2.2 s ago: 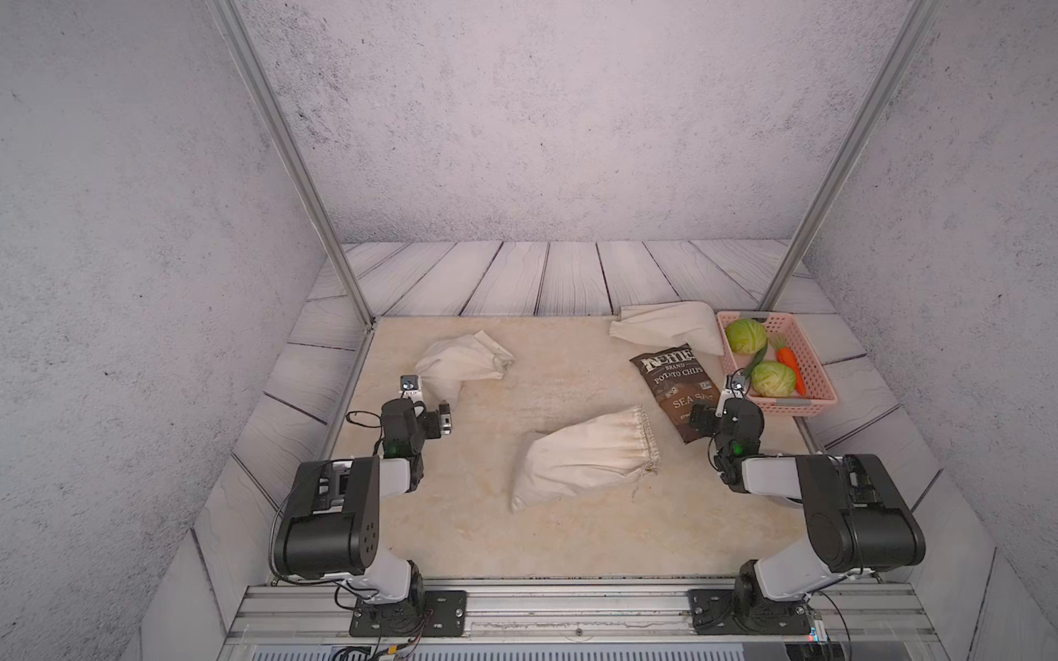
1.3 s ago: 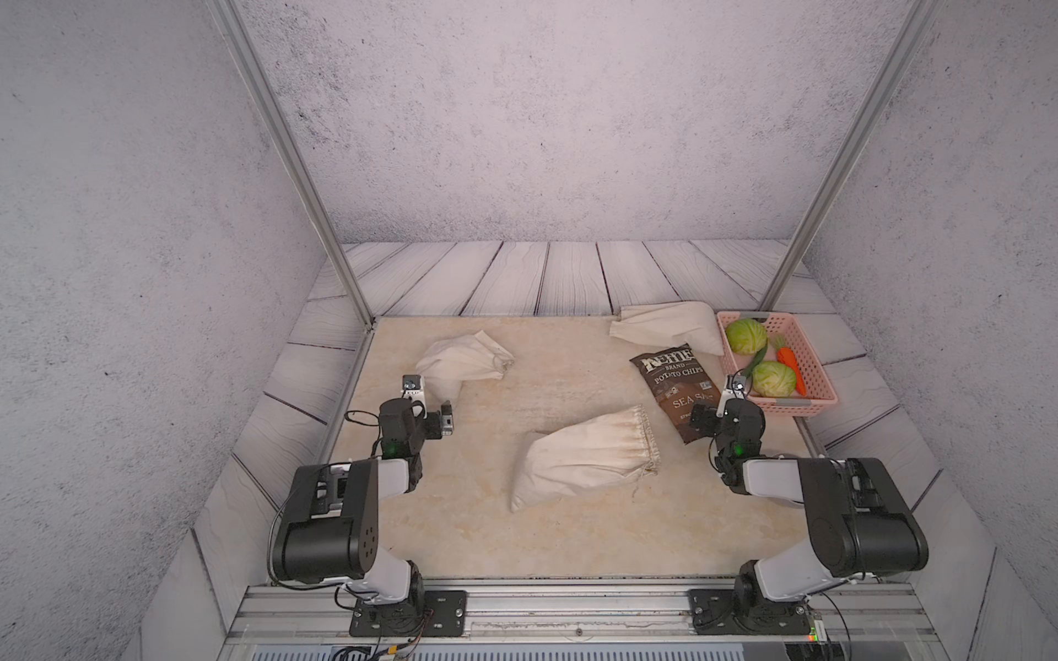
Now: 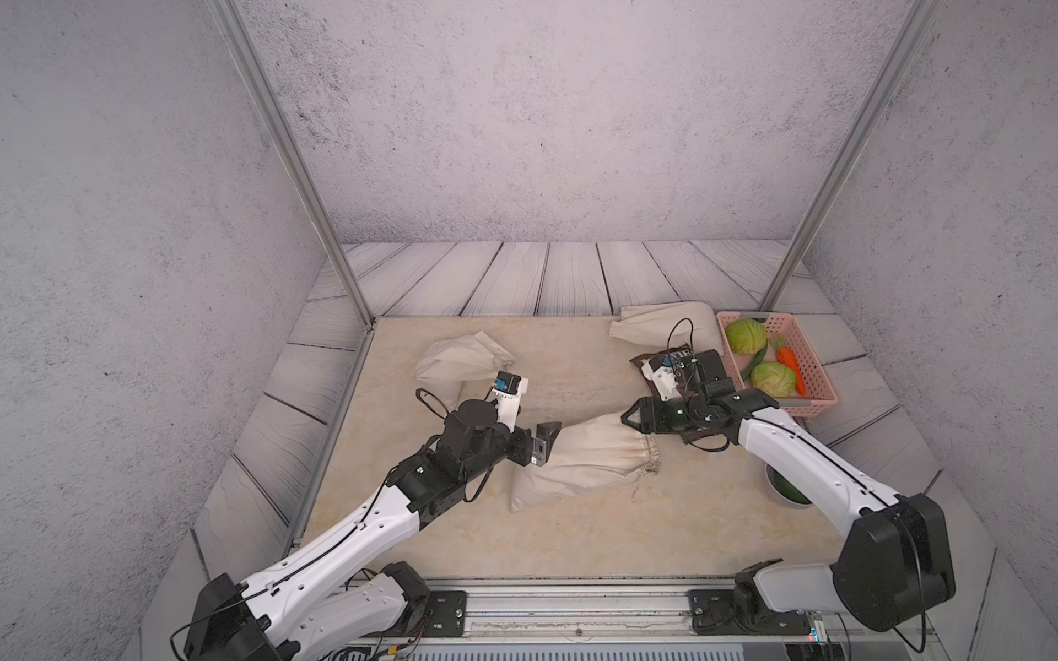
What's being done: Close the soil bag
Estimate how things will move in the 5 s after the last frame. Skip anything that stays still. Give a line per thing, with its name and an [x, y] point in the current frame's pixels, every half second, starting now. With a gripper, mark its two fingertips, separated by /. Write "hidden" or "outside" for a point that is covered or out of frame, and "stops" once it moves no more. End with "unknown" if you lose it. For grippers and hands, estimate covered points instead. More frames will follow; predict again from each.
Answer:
large cream drawstring bag: [582, 456] [620, 413] [623, 405] [627, 397] [639, 388] [656, 380] [662, 382] [661, 380] [654, 375] [635, 377] [613, 383]
robot's left gripper: [520, 410]/[560, 426] [532, 373]/[573, 390] [583, 384]/[609, 401] [627, 395]/[646, 415] [600, 390]/[625, 410] [592, 388]/[620, 407] [589, 389]/[618, 408] [585, 388]/[617, 408] [580, 387]/[613, 408] [567, 368]/[602, 392] [598, 346]/[618, 363]
robot's right gripper: [620, 417]/[637, 420] [630, 355]/[630, 356] [630, 334]/[631, 334] [626, 334]/[627, 335] [622, 336]/[648, 338] [697, 385]/[741, 397] [722, 425]/[749, 442] [717, 403]/[735, 413] [724, 385]/[724, 385] [661, 333]/[662, 333] [622, 341]/[623, 341]

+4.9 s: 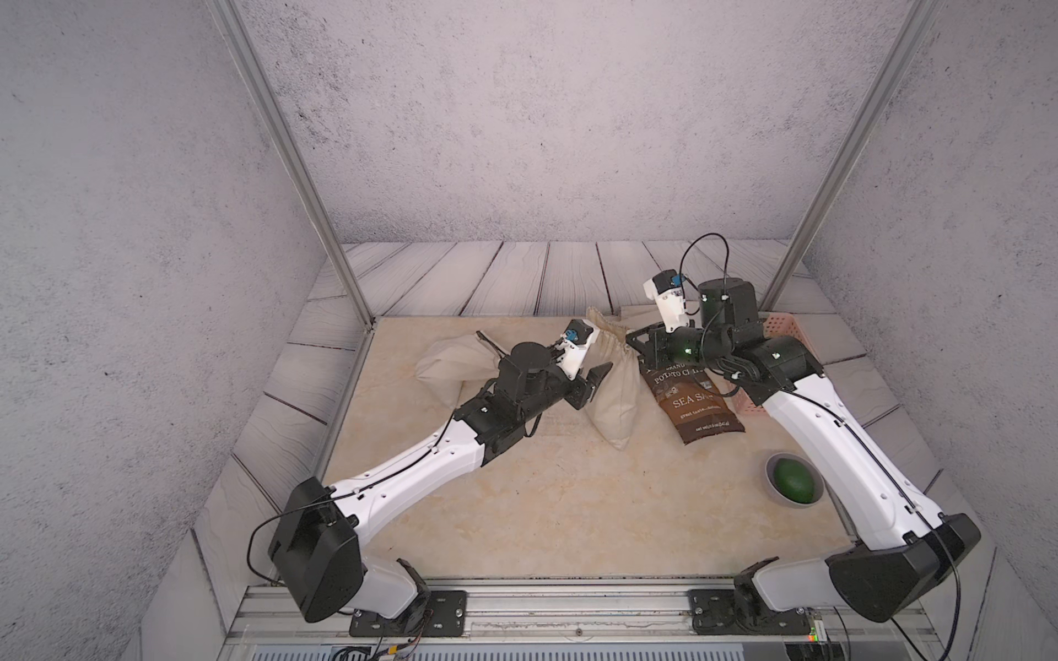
large cream drawstring bag: [613, 382] [613, 390] [613, 389] [617, 394] [624, 404] [625, 405] [623, 405] [620, 408] [617, 410] [612, 408] [595, 388]
robot's left gripper: [588, 348]/[611, 365] [618, 345]/[624, 349] [608, 351]/[613, 354] [570, 387]/[585, 390] [583, 334]/[613, 359] [612, 317]/[631, 334] [615, 321]/[616, 322] [608, 320]/[609, 320] [608, 320]/[608, 320] [543, 311]/[543, 311] [530, 300]/[530, 300]
robot's right gripper: [625, 339]/[626, 339] [617, 343]/[617, 343] [625, 324]/[625, 324] [635, 313]/[635, 312] [619, 312]/[619, 312] [612, 313]/[613, 313] [630, 326]/[642, 321] [616, 366]/[642, 348] [598, 352]/[609, 343] [604, 343]/[609, 340] [600, 333]/[606, 329]

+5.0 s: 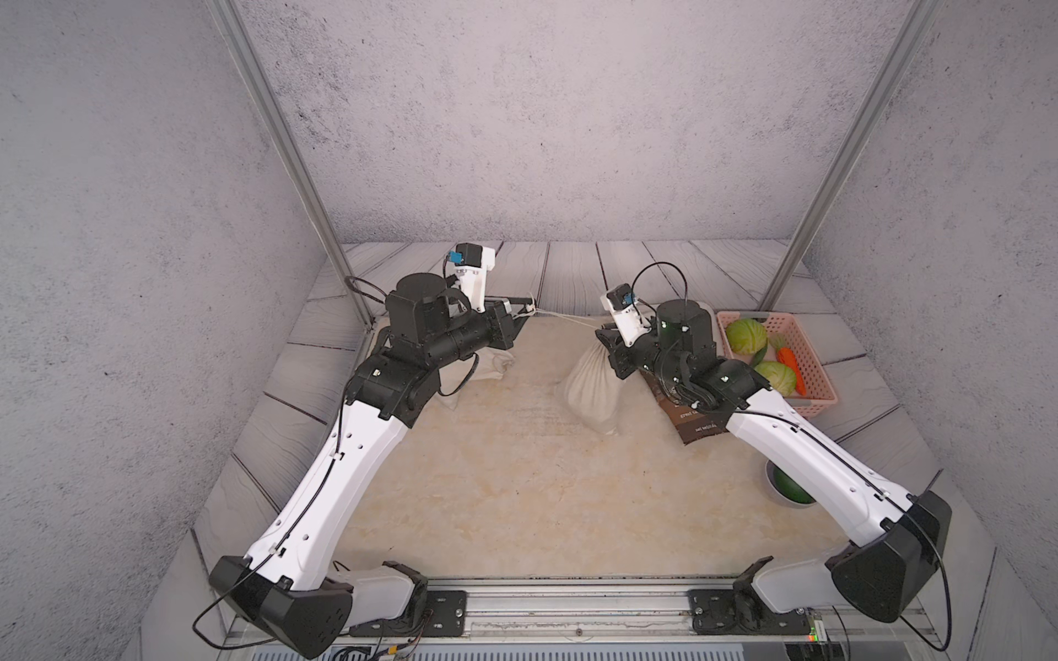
large cream drawstring bag: [595, 388] [584, 400] [555, 422] [535, 438] [551, 431] [566, 424] [574, 417] [571, 413] [571, 419] [584, 404] [576, 399]
robot's left gripper: [530, 300]/[530, 300] [533, 313]/[533, 313] [544, 303]/[544, 303] [540, 301]/[540, 301] [507, 319]/[507, 319] [494, 324]/[494, 324] [482, 362]/[482, 362] [482, 358]/[482, 358] [489, 344]/[489, 344] [517, 335]/[517, 335] [534, 332]/[534, 332]
robot's right gripper: [600, 333]/[606, 329] [600, 360]/[619, 348] [566, 368]/[592, 344] [516, 362]/[540, 343] [564, 345]/[572, 342] [578, 333]/[583, 331] [571, 354]/[575, 351] [568, 355]/[573, 349] [567, 369]/[586, 353] [584, 353]/[607, 336] [572, 374]/[597, 350]

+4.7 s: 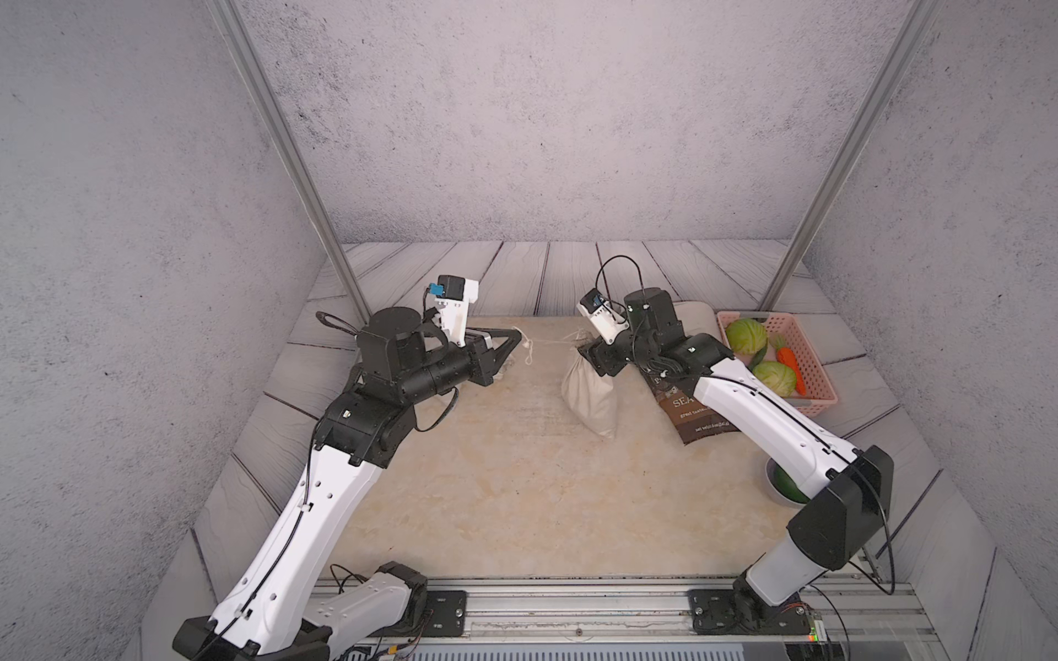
large cream drawstring bag: [590, 390] [567, 405] [568, 413] [570, 417] [577, 405] [589, 415] [604, 437] [612, 445] stops
small cream drawstring bag: [461, 364] [461, 364] [461, 364] [461, 364] [461, 364] [461, 364] [462, 364] [465, 367] [466, 368] [481, 378] [537, 392]
robot's left gripper: [518, 334]/[519, 334] [562, 327]/[563, 327] [575, 317]/[576, 318] [572, 313]/[573, 313] [547, 320]/[548, 320] [548, 317]/[549, 317] [549, 397]/[560, 398] [471, 370]/[508, 361] [486, 371]/[514, 365] [514, 375]/[516, 375] [574, 380]/[575, 380]
robot's right gripper: [580, 348]/[604, 327] [582, 393]/[612, 368] [568, 371]/[596, 344] [560, 361]/[568, 354] [580, 344]/[584, 342] [602, 324]/[607, 322] [630, 423]/[634, 423] [645, 440]/[666, 440] [651, 418]/[694, 415] [626, 412]/[663, 406] [601, 393]/[629, 384]

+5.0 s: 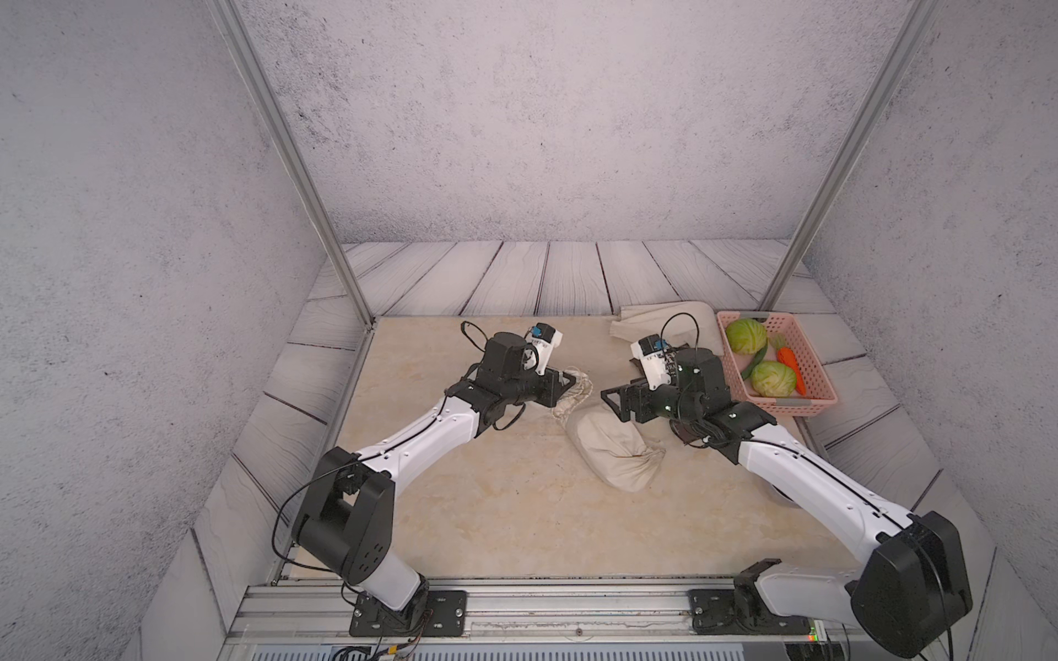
robot's left gripper: [574, 380]/[575, 380] [588, 388]/[589, 388] [589, 389]/[590, 390] [578, 378]/[591, 386] [546, 341]/[581, 367] [575, 326]/[606, 352] [591, 333]/[592, 333] [584, 325]/[585, 325] [581, 319]/[582, 320] [519, 253]/[520, 253] [535, 276]/[535, 276]
robot's right gripper: [601, 393]/[629, 384] [593, 380]/[605, 375] [586, 381]/[591, 378] [597, 368]/[597, 368] [600, 332]/[600, 332] [596, 333]/[596, 333] [604, 340]/[614, 334] [579, 356]/[599, 340] [564, 342]/[571, 338] [569, 384]/[575, 381] [562, 351]/[584, 338]

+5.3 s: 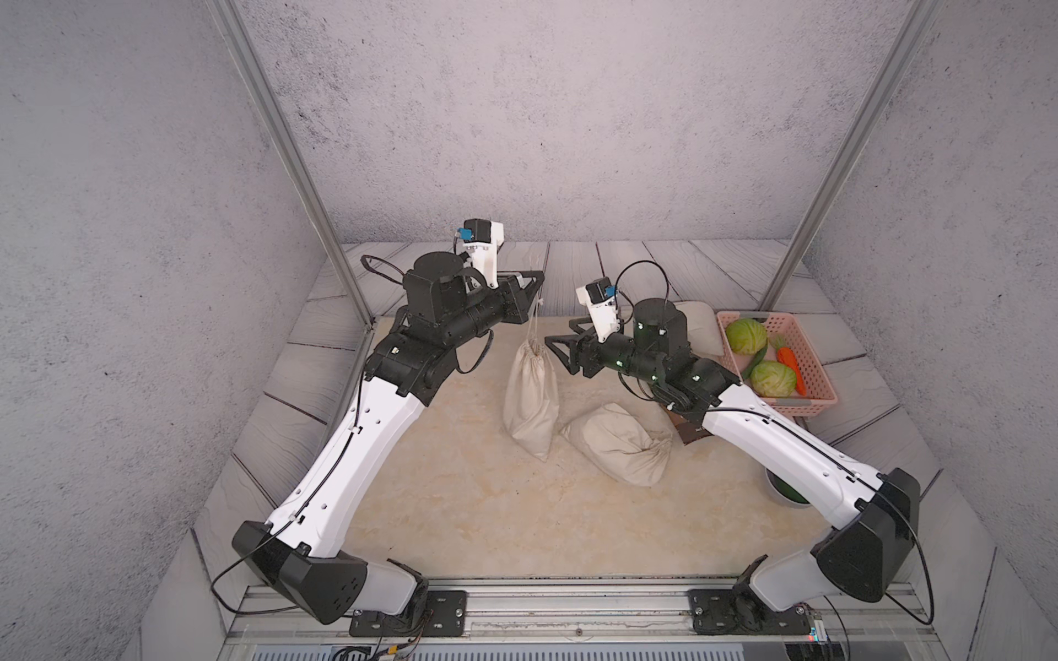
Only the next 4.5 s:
small cream drawstring bag: [532, 398] [538, 400] [540, 381] [540, 359] [544, 375] [549, 389] [560, 393] stops
robot's left gripper: [542, 276]/[543, 276] [546, 277]/[546, 277] [496, 267]/[496, 267] [450, 267]/[450, 267] [463, 303]/[464, 303] [469, 298]/[470, 297] [532, 304]/[533, 304] [585, 285]/[586, 285] [596, 274]/[597, 275] [593, 273]/[594, 274]
robot's right gripper: [545, 339]/[568, 324] [524, 324]/[539, 316] [538, 330]/[543, 328] [523, 300]/[528, 297] [536, 334]/[539, 333] [540, 334]/[544, 331] [579, 356]/[588, 352] [600, 366]/[627, 355] [581, 332]/[607, 321] [572, 326]/[590, 318]

